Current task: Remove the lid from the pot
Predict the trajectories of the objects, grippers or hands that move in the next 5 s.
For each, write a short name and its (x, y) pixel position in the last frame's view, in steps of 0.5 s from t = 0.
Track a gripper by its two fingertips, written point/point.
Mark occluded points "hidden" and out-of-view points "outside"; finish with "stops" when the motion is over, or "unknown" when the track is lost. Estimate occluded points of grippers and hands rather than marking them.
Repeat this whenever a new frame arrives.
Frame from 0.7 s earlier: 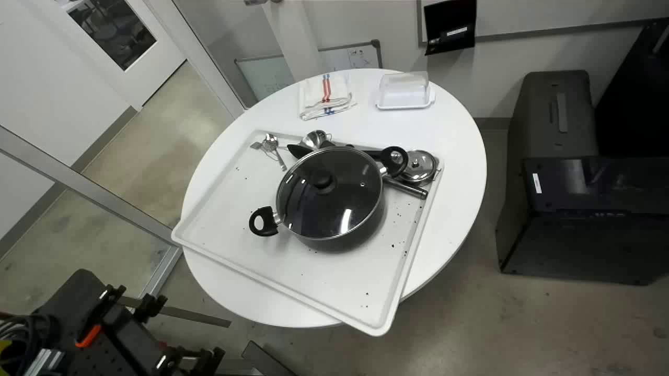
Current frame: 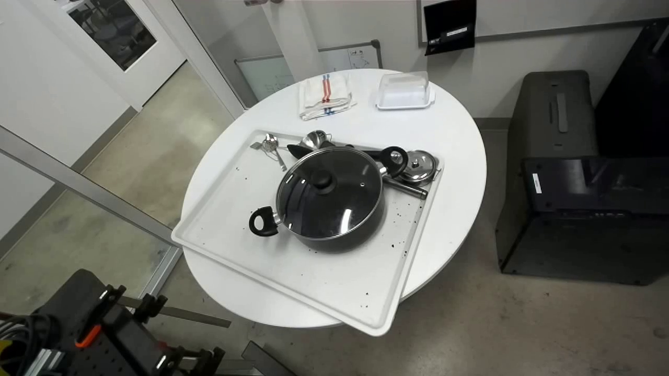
gripper: outside (5, 258)/outside (121, 212)/(90, 184) (210, 186)/(174, 168) (268, 172)/(231, 159) (302, 163)/(267, 152) (320, 166)/(288, 157) (333, 177)/(302, 167) (337, 188)/(306, 178) (339, 187)/(308, 177) (335, 189)/(315, 182)

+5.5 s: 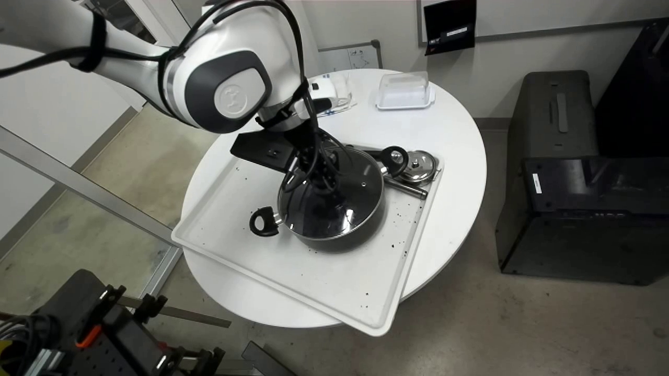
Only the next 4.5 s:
glass lid with black knob: (330, 192) (336, 193) (317, 185) (293, 176) (269, 168) (250, 177) (234, 185) (237, 195) (240, 205) (252, 210)
gripper: (333, 188)/(317, 183) (337, 189)/(321, 183) (332, 178)/(315, 172) (303, 160)/(286, 158) (266, 158)/(250, 161) (238, 161)/(223, 166) (232, 175)/(218, 180) (237, 190)/(223, 194) (240, 196)/(226, 200) (254, 200)/(239, 205)

